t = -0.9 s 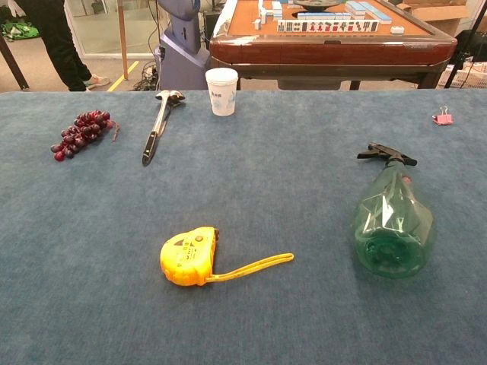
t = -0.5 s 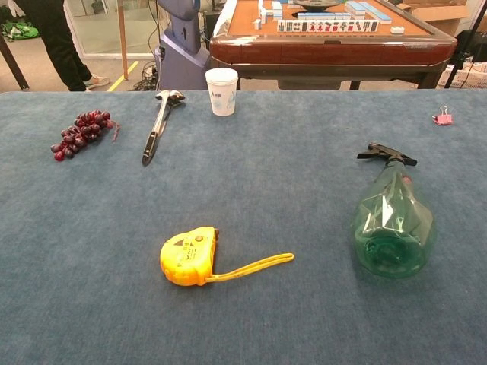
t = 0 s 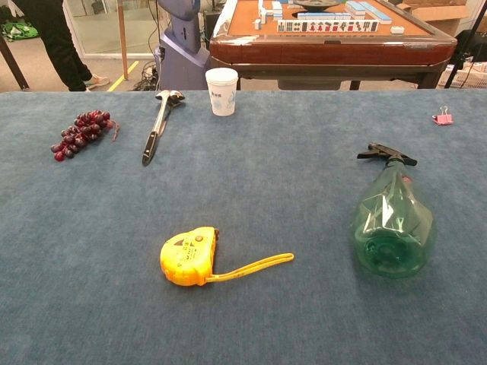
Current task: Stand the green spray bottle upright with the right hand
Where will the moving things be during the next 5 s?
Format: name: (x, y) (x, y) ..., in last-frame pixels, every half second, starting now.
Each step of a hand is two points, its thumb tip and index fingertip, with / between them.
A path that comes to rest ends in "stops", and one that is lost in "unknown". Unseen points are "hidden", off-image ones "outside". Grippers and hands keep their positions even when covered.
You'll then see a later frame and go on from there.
green spray bottle: (393, 217) (393, 217) (393, 217) (393, 217) (393, 217) (393, 217) (368, 213) (364, 211) (364, 211) (373, 196) (377, 181)
right robot hand: outside outside outside outside (467, 162)/(428, 145) (417, 160)/(375, 147) (361, 151)/(323, 138) (317, 154)/(282, 134) (338, 198)/(293, 118) (366, 199)/(322, 124) (399, 185)/(356, 110)

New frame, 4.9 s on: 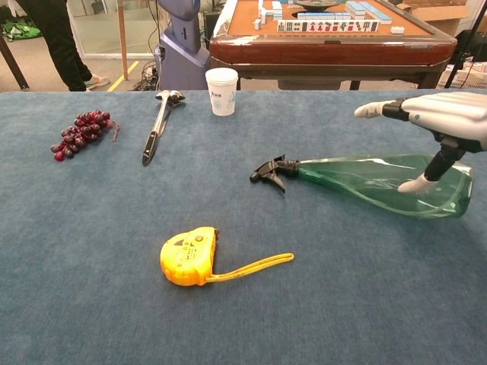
green spray bottle: (377, 182) (374, 176) (374, 176) (374, 176) (372, 176) (356, 164) (337, 132) (317, 117) (311, 117) (328, 116) (338, 117)
right robot hand: (398, 189)/(355, 114) (403, 168)/(364, 96) (357, 189)/(315, 138) (339, 202)/(307, 172) (336, 201)/(309, 176) (318, 171)/(300, 143) (309, 110)/(307, 78) (301, 84)/(305, 50) (303, 96)/(304, 53) (330, 117)/(317, 57) (344, 123)/(326, 48)

